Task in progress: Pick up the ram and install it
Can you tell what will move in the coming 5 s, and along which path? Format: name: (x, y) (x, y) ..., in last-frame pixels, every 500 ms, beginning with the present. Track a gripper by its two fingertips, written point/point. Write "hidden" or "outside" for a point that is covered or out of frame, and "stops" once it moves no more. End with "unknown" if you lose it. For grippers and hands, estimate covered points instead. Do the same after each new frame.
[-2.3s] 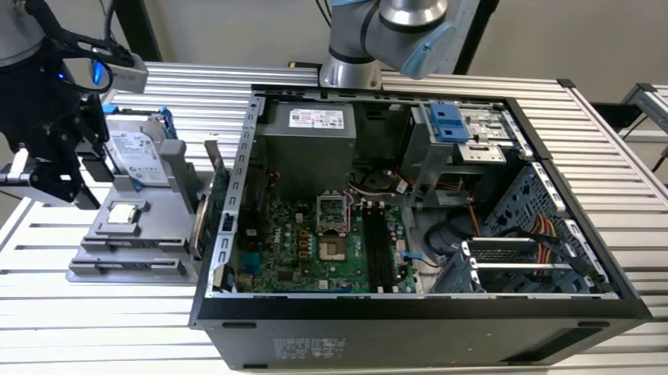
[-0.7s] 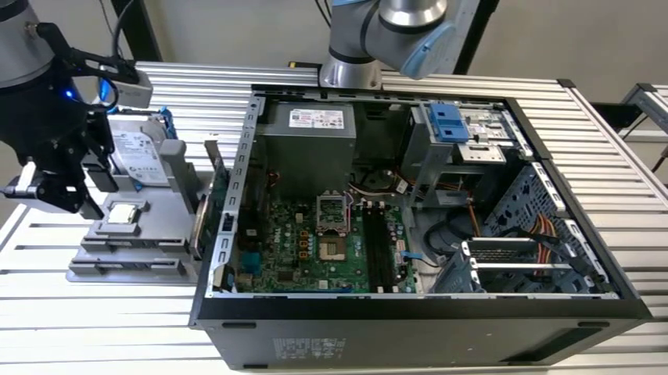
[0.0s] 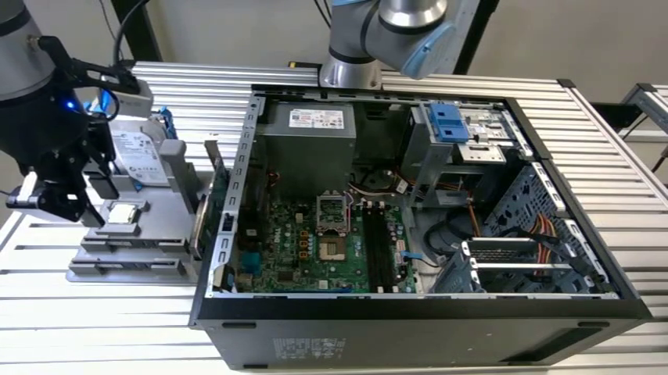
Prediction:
gripper: (113, 178)/(82, 235) (114, 182)/(83, 239) (116, 185)/(85, 242) (117, 188)/(88, 244) (119, 190)/(90, 247) (121, 193)/(92, 249) (122, 196)/(94, 252) (124, 200)/(96, 256) (124, 206)/(96, 262) (124, 211)/(96, 268) (125, 215)/(97, 273)

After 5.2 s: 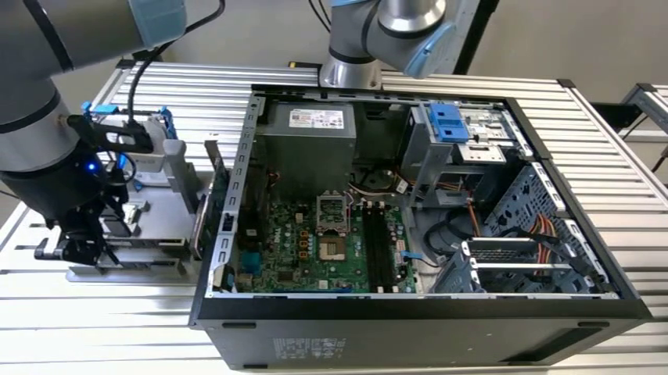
gripper: (125, 217)/(98, 275) (126, 221)/(99, 279) (129, 224)/(102, 282) (131, 227)/(104, 285) (133, 230)/(106, 287) (134, 233)/(108, 289) stops

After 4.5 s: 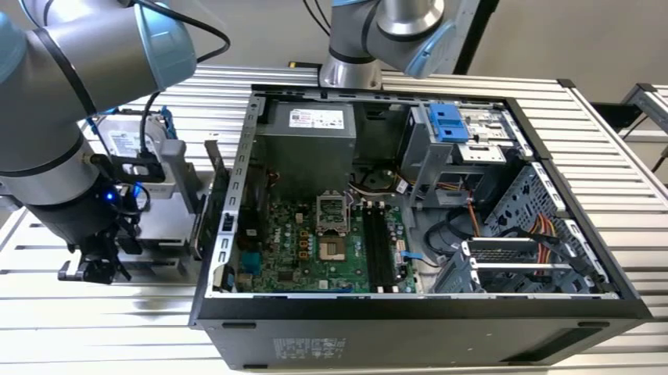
gripper: (136, 236)/(112, 292) (136, 236)/(112, 292) (128, 267)/(128, 267) stops

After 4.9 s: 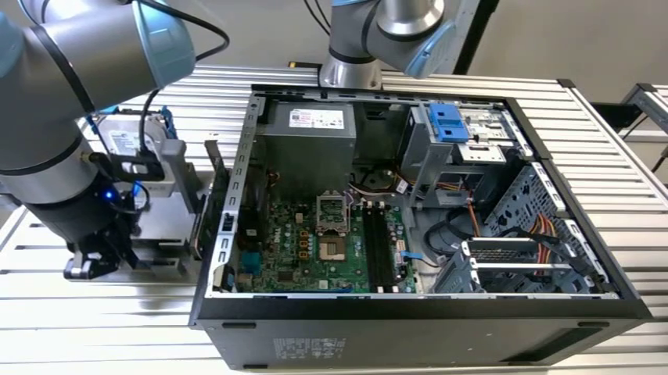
RAM stick: (127, 266) (126, 264) (124, 262) (122, 259) (120, 256) (118, 254) (118, 254) (118, 254) (116, 252) (114, 249) (111, 246)
gripper: (128, 266)/(128, 266) (127, 264)/(127, 264) (126, 263)/(126, 263) (124, 260)/(124, 260) (122, 257)/(122, 257) (119, 254)/(119, 254) (119, 254)/(119, 254) (119, 254)/(119, 254) (118, 253)/(118, 253) (116, 250)/(116, 250) (113, 246)/(113, 246)

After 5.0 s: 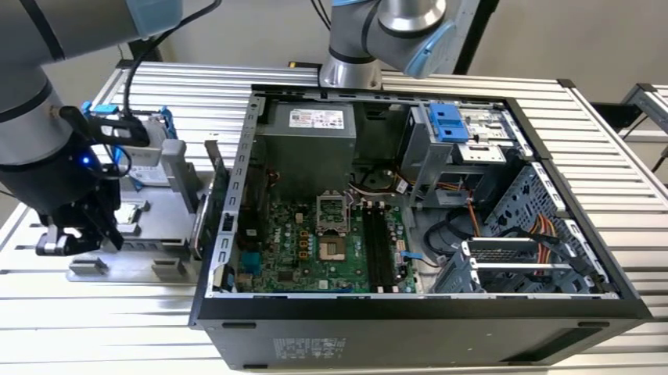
RAM stick: (111, 246) (108, 242) (105, 239) (102, 234) (99, 229) (96, 226) (93, 221) (91, 217) (88, 213) (85, 208) (82, 204)
gripper: (113, 246)/(113, 246) (111, 242)/(111, 242) (107, 238)/(107, 238) (104, 234)/(104, 234) (101, 230)/(101, 230) (98, 226)/(98, 226) (95, 222)/(95, 222) (92, 217)/(92, 217) (88, 213)/(88, 213) (85, 208)/(85, 208) (82, 204)/(82, 204)

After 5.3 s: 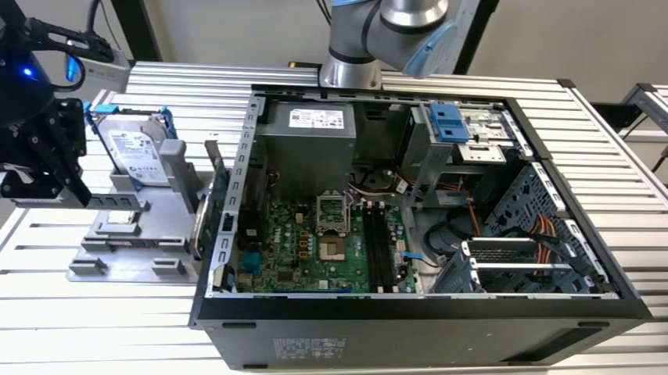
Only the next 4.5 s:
RAM stick: (79, 201) (76, 197) (73, 193) (70, 190) (66, 185) (63, 181) (60, 177) (56, 173) (53, 169) (50, 165)
gripper: (80, 201)/(80, 201) (77, 197)/(77, 197) (74, 193)/(74, 193) (72, 190)/(72, 190) (69, 186)/(69, 186) (65, 181)/(65, 181) (62, 177)/(62, 177) (59, 172)/(59, 172) (55, 168)/(55, 168) (52, 164)/(52, 164)

